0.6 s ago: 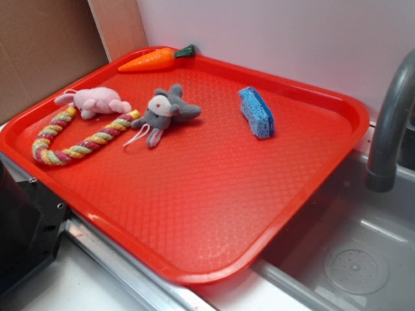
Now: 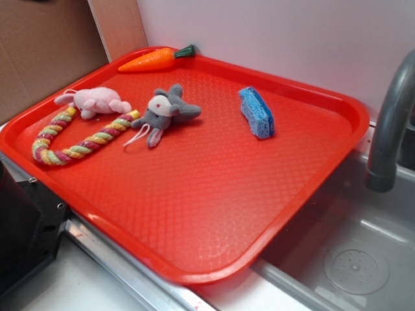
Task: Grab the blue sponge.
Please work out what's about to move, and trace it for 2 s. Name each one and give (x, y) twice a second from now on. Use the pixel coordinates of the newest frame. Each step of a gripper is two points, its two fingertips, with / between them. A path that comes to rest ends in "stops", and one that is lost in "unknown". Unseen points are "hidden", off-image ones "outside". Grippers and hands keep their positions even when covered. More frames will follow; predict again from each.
blue sponge: (257, 113) (257, 113) (257, 113) (252, 112) (244, 112)
robot's right gripper: (22, 7)/(60, 12) (156, 64)/(210, 53) (217, 94)/(267, 86) (220, 118)/(268, 114) (231, 115)/(269, 111)

